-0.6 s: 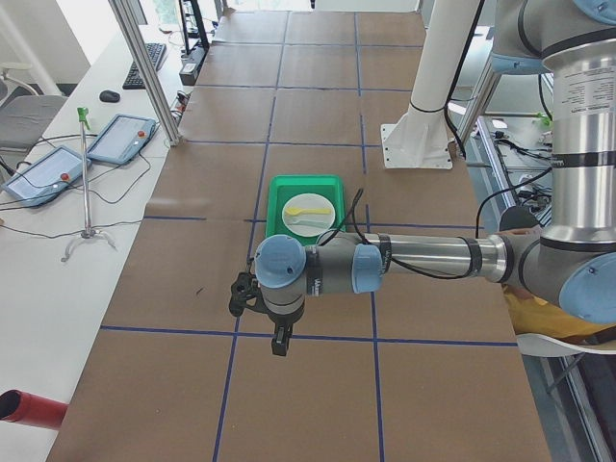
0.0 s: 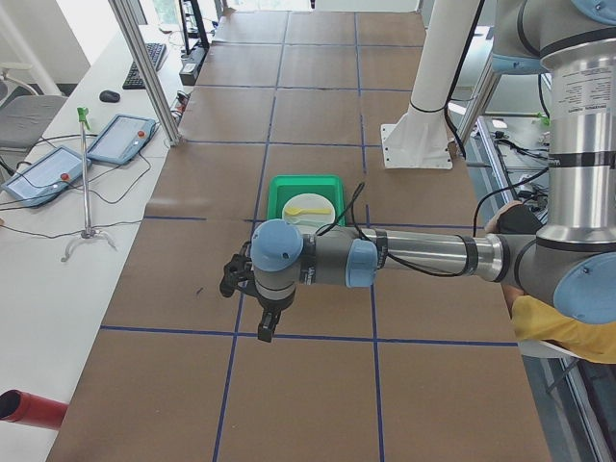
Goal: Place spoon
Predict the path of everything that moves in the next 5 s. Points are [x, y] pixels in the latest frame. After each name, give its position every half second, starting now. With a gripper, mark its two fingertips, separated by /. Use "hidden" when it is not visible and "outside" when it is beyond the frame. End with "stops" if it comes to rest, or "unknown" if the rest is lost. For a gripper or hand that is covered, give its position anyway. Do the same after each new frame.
yellow plastic spoon: [306, 211] [306, 211] [306, 211] [306, 211] [306, 211] [306, 211] [306, 211] [305, 201] [303, 185] stops
robot gripper: [264, 342]/[266, 337] [276, 296]/[278, 292] [289, 250]/[290, 246] [301, 213]/[301, 209] [306, 211]/[306, 207] [308, 212]/[308, 208] [309, 214]/[309, 209] [309, 205]/[309, 201] [307, 188]/[307, 184] [295, 193]/[295, 189] [281, 201]/[282, 197]

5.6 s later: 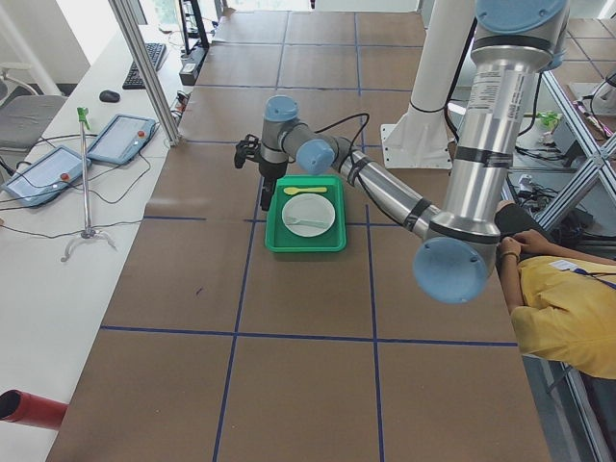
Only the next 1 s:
robot gripper: [265, 211]/[266, 207] [266, 264]/[267, 260] [267, 317]/[269, 313]

